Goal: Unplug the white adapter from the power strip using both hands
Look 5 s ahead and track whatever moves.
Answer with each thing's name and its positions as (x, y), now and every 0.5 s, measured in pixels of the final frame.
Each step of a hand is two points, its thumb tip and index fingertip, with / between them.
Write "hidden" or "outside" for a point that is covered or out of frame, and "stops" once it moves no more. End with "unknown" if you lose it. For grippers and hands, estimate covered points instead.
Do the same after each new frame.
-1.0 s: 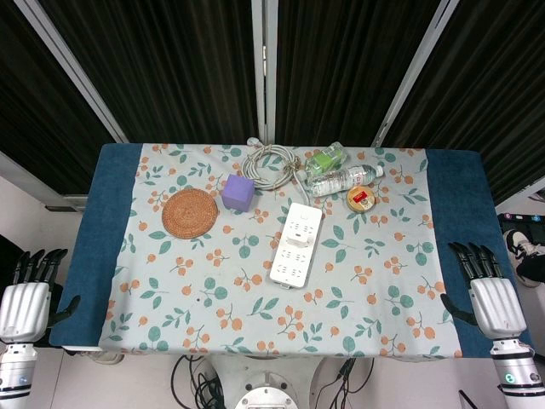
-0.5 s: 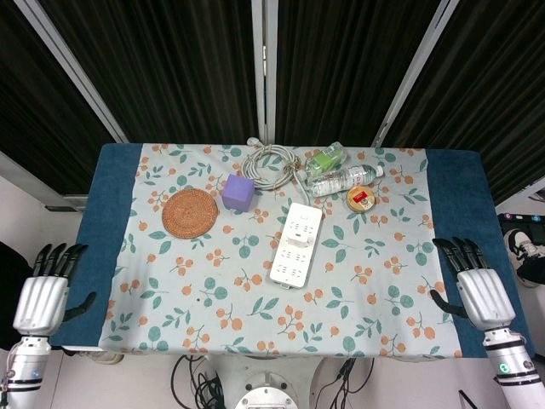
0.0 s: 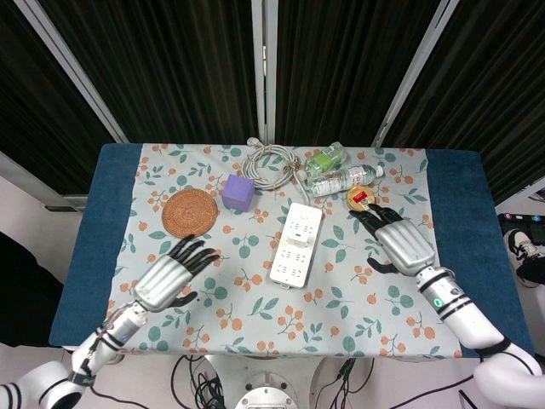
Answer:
white adapter: (298, 239) (298, 239) (298, 239) hidden hidden hidden (300, 238) (302, 237) (293, 233) (308, 228) (349, 239)
left robot hand: (195, 294)/(219, 256) (254, 301)/(284, 272) (268, 304)/(297, 277) (269, 305)/(298, 277) (271, 304)/(299, 275) (270, 301)/(298, 272) (270, 298)/(298, 269) (271, 297)/(299, 268) (272, 297)/(298, 268) (270, 297)/(296, 268) (240, 276)/(261, 238)
right robot hand: (369, 260)/(350, 212) (325, 249)/(299, 209) (310, 253)/(282, 221) (302, 250)/(277, 225) (300, 246)/(282, 230) (300, 246)/(284, 230) (302, 246)/(287, 231) (306, 245)/(292, 230) (297, 242)/(283, 227) (310, 236)/(299, 221) (350, 249)/(340, 233)

